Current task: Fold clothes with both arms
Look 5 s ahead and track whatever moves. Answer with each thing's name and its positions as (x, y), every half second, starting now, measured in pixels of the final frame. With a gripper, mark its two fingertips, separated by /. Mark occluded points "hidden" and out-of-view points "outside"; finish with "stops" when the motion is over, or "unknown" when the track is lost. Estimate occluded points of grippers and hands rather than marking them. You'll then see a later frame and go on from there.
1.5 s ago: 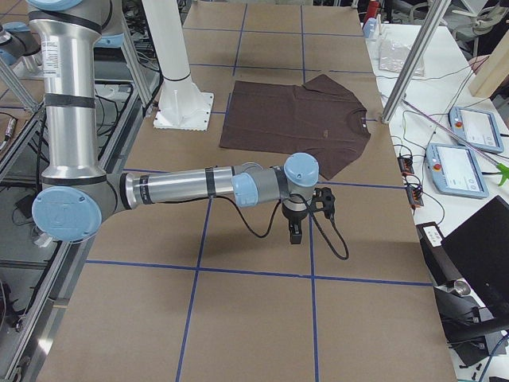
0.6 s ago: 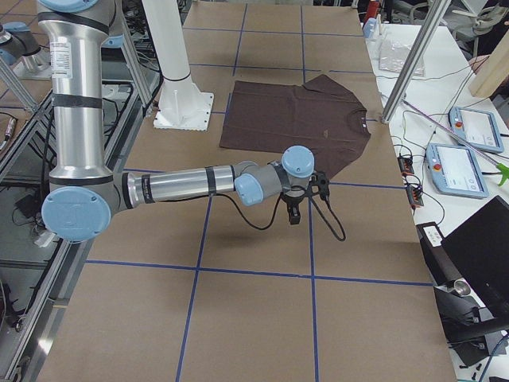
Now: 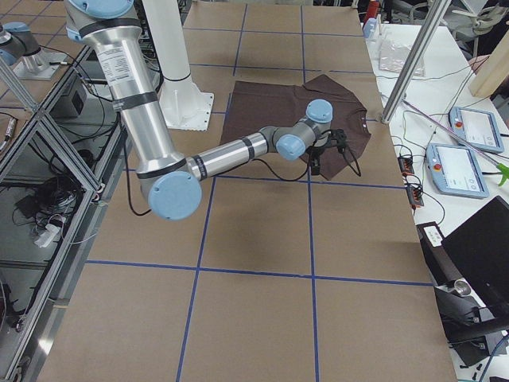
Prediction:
robot's left gripper: outside outside outside outside outside outside outside outside outside outside/(282, 1) (296, 18)/(295, 22)
robot's right gripper: (313, 154)/(315, 173) (333, 157)/(331, 172) (333, 166)/(330, 179) (331, 170)/(328, 181) (330, 174)/(328, 181) (329, 174)/(329, 175) (329, 152)/(329, 153) (333, 141)/(333, 141) (335, 135)/(335, 135) (334, 117)/(331, 127) (320, 99)/(315, 116)

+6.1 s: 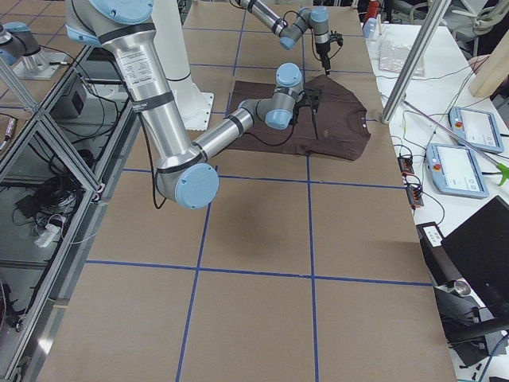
robot's left gripper: (323, 67)/(326, 75) (324, 71)/(326, 78) (322, 73)/(324, 78) (323, 75)/(324, 78) (325, 76)/(325, 77) (327, 86)/(327, 86) (331, 90)/(331, 90) (319, 90)/(321, 92) (294, 82)/(297, 85) (289, 82)/(292, 84) (288, 81)/(292, 83)
robot's right gripper: (300, 102)/(295, 121) (301, 102)/(295, 121) (301, 101)/(296, 120) (301, 100)/(296, 119) (301, 101)/(296, 120) (305, 105)/(300, 124) (307, 106)/(301, 126) (304, 107)/(299, 126) (270, 115)/(264, 132) (241, 124)/(233, 136) (228, 133)/(220, 142)

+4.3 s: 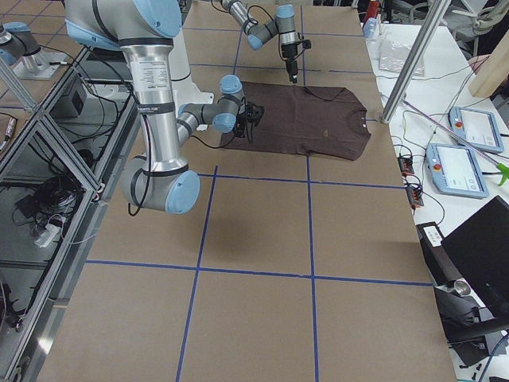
robot's left gripper: (291, 82)/(294, 84) (288, 82)/(292, 83) (288, 81)/(292, 83) (288, 81)/(292, 83) (288, 81)/(292, 83) (277, 74)/(282, 75) (248, 76)/(252, 81) (238, 77)/(242, 83) (236, 79)/(239, 83) (236, 81)/(236, 81) (226, 74)/(226, 74)
robot's right gripper: (251, 122)/(244, 136) (232, 129)/(223, 139) (227, 138)/(218, 146) (225, 142)/(218, 148) (222, 143)/(221, 144) (223, 137)/(223, 137) (224, 136)/(223, 136) (224, 135)/(223, 135) (224, 134)/(224, 134) (224, 134)/(224, 134) (215, 130)/(215, 130)

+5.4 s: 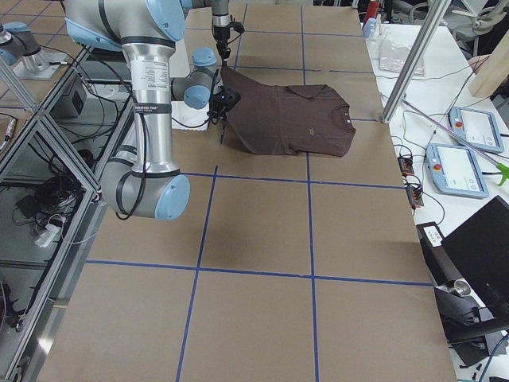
dark brown T-shirt: (285, 117) (297, 117) (305, 117) (310, 118) (314, 119) stops
robot's left gripper: (225, 66)/(225, 66) (268, 69)/(268, 69) (301, 70)/(301, 70) (318, 70)/(318, 70) (322, 76)/(322, 76) (322, 76)/(323, 76) (322, 73)/(324, 74) (317, 69)/(320, 70) stops
robot's right gripper: (224, 120)/(224, 120) (272, 120)/(271, 120) (313, 131)/(313, 132) (335, 135)/(335, 136) (341, 139)/(340, 139) (340, 139)/(339, 141) (333, 134)/(328, 142) (305, 140)/(297, 151) (296, 143)/(287, 153) (289, 145)/(281, 155) (285, 150)/(283, 152)

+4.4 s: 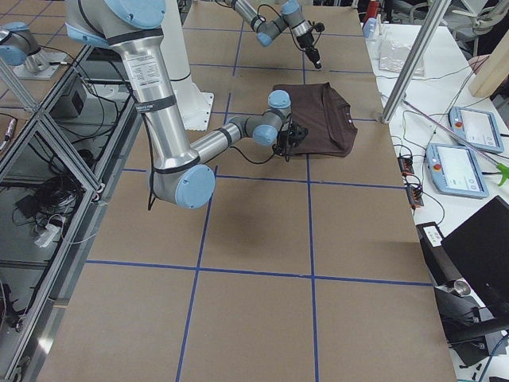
dark brown T-shirt: (315, 120) (315, 120) (306, 125) (286, 130) (257, 134) (252, 135) stops
robot's left gripper: (317, 68)/(319, 68) (317, 68)/(319, 68) (317, 68)/(319, 68) (316, 66)/(318, 66) (303, 76)/(305, 76) (272, 82)/(276, 83) (255, 89)/(259, 92) (253, 91)/(256, 94) (254, 92)/(257, 95) stops
robot's right gripper: (290, 145)/(281, 155) (286, 150)/(283, 153) (277, 146)/(277, 147) (230, 127)/(230, 128) (198, 126)/(198, 127) (211, 119)/(205, 128) (237, 115)/(225, 131) (240, 116)/(229, 131) stops

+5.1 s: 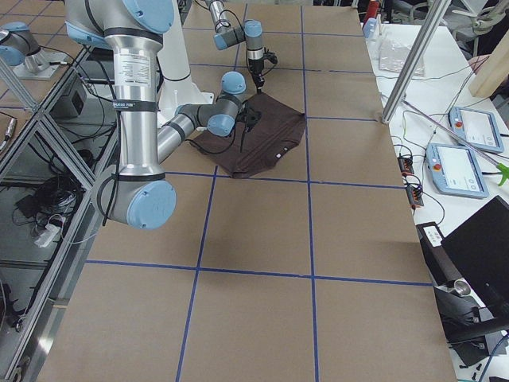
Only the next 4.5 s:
dark brown T-shirt: (251, 135) (251, 135) (251, 135) (251, 135) (253, 135) (263, 129) (273, 123) (287, 119) (298, 115) (298, 115)
robot's left gripper: (258, 93)/(258, 93) (264, 89)/(264, 90) (258, 90)/(261, 94) (257, 91)/(260, 95) (257, 94)/(259, 97) (260, 92)/(260, 93) (287, 81)/(287, 81) (325, 85)/(325, 85) (333, 82)/(337, 85) (314, 71)/(317, 74)
robot's right gripper: (241, 120)/(229, 135) (242, 121)/(230, 135) (242, 120)/(230, 135) (242, 119)/(230, 134) (242, 120)/(230, 134) (242, 120)/(230, 134) (245, 116)/(234, 131) (253, 107)/(242, 123) (261, 105)/(251, 121) (260, 111)/(255, 125)

